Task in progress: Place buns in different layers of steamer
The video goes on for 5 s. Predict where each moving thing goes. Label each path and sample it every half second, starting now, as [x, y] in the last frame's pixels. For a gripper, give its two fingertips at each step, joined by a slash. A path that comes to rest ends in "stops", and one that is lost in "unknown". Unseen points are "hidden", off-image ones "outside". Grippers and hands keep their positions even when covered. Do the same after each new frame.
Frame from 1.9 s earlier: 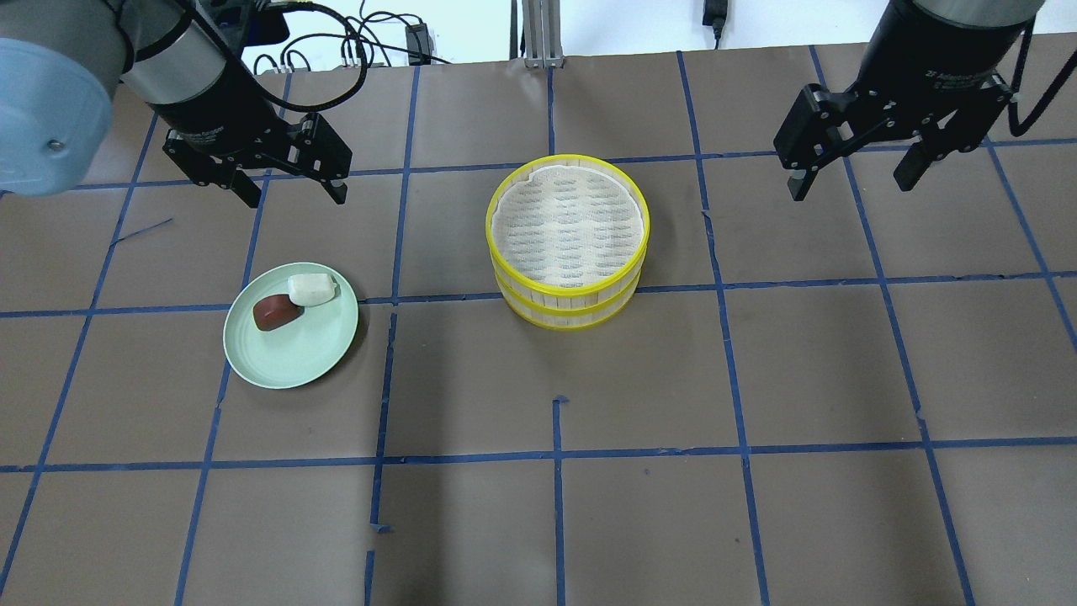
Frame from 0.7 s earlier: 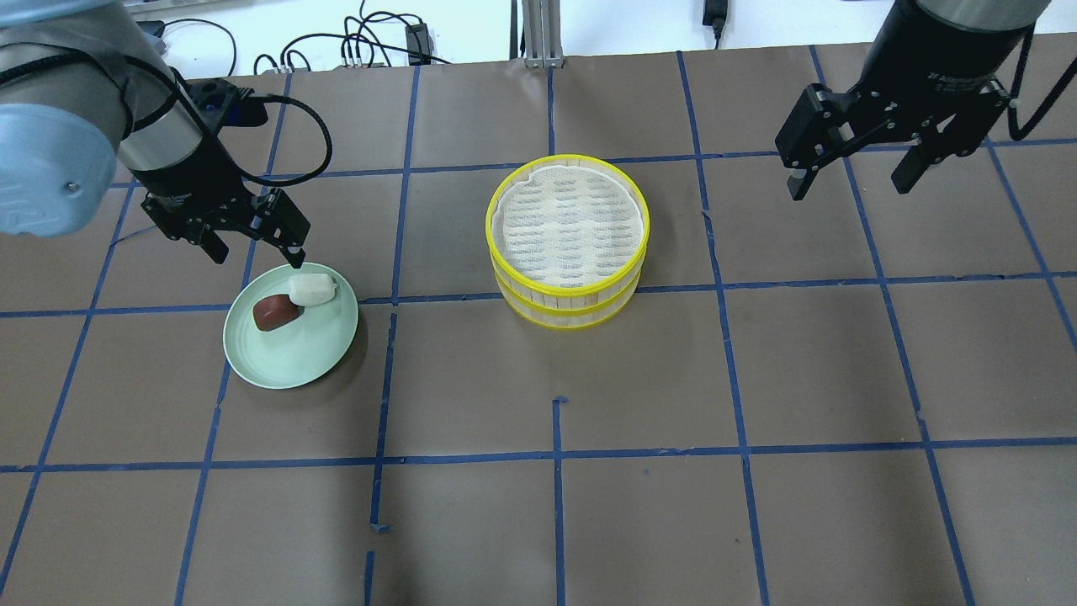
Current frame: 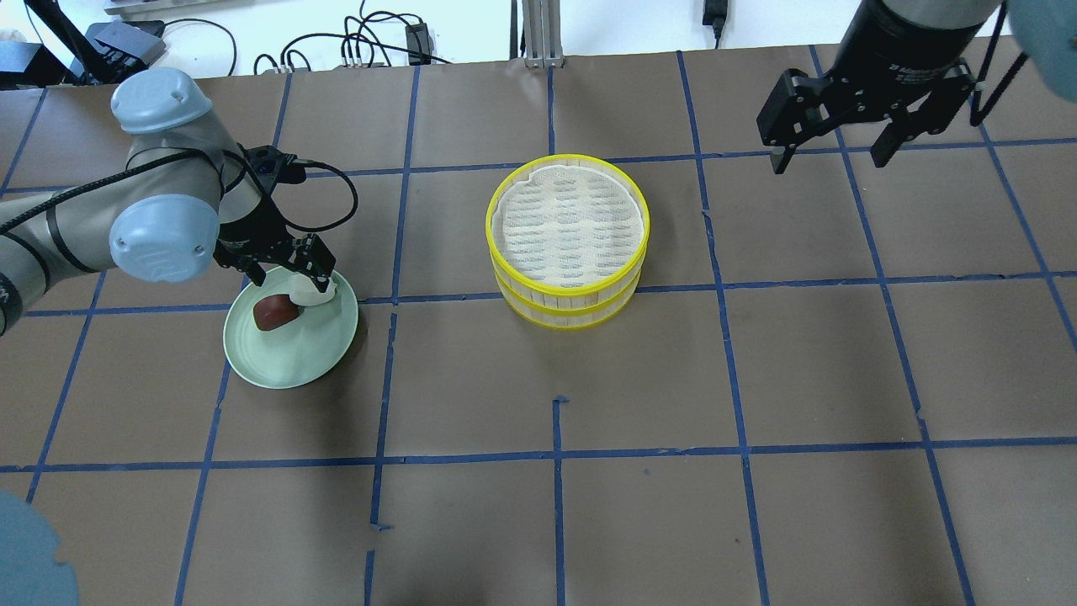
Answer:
white bun: [311, 288] [311, 288] [308, 286] [292, 262] [281, 215] [335, 188] [429, 187] [469, 200] [505, 214] [535, 226] [535, 226]
yellow-rimmed steamer layer with white liner: [567, 231] [567, 231] [567, 231] [567, 231] [567, 231] [587, 209] [735, 202] [786, 203] [829, 204] [832, 203] [648, 192]
robot's left gripper: [266, 282]/[324, 288] [275, 275]/[329, 280] [290, 278]/[320, 281] [294, 251]/[297, 252] [279, 204]/[282, 204] [333, 176]/[336, 176] [424, 174]/[427, 174] [521, 180]/[525, 180] [498, 181]/[550, 173] [392, 180]/[452, 180] [252, 284]/[310, 285]
robot's right gripper: [776, 166]/[868, 160] [670, 160]/[747, 162] [619, 201]/[687, 203] [614, 226]/[677, 228] [633, 223]/[654, 224] [668, 210]/[675, 211] [828, 194]/[835, 194] [996, 189]/[1004, 188] [1048, 203]/[1056, 202] [925, 196]/[933, 196] [735, 190]/[742, 191]

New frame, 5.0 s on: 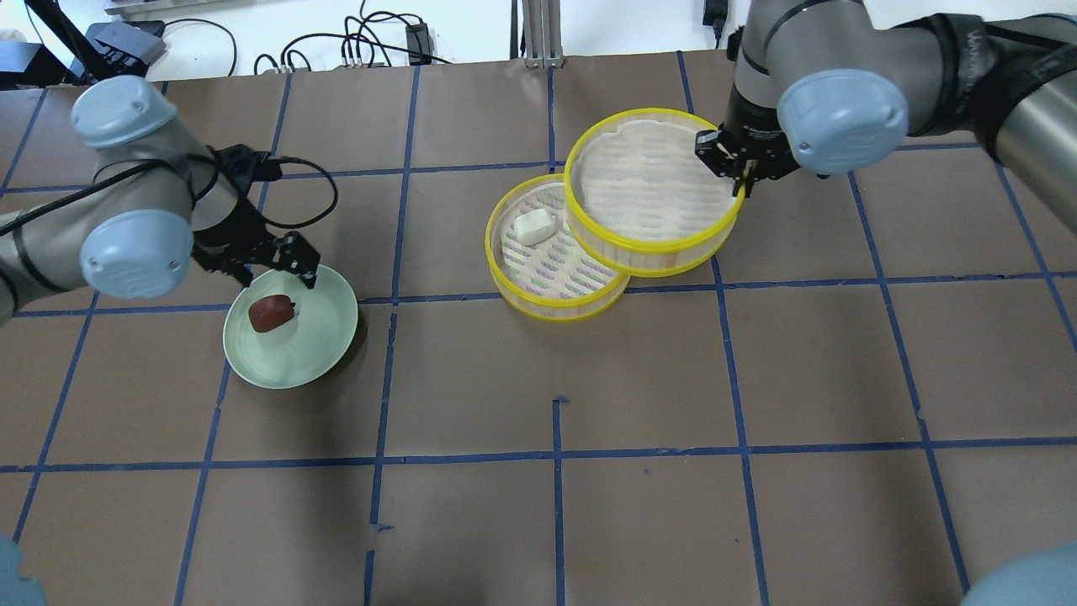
brown bun: [271, 313] [271, 313] [272, 312] [280, 298] [288, 283] [267, 219] [313, 183] [472, 165] [507, 208] [513, 241] [517, 244]
yellow-rimmed steamer layer with white liner: [655, 192] [576, 194] [559, 217] stops
robot's left gripper: [260, 277]/[318, 278] [206, 316]/[263, 317] [232, 307]/[288, 305] [250, 312]/[297, 311] [280, 295]/[294, 294] [265, 216]/[273, 216] [306, 181]/[314, 182] [468, 157]/[474, 157] [528, 169]/[549, 167] [506, 157]/[570, 153] [422, 142]/[488, 151]
robot's right gripper: [744, 192]/[751, 192] [651, 198]/[657, 199] [638, 219]/[644, 219] [640, 222]/[645, 223] [638, 222]/[644, 223] [629, 223]/[655, 225] [670, 176]/[741, 182] [776, 143]/[871, 153] [798, 177]/[899, 176] [797, 165]/[896, 164] [798, 163]/[897, 161]

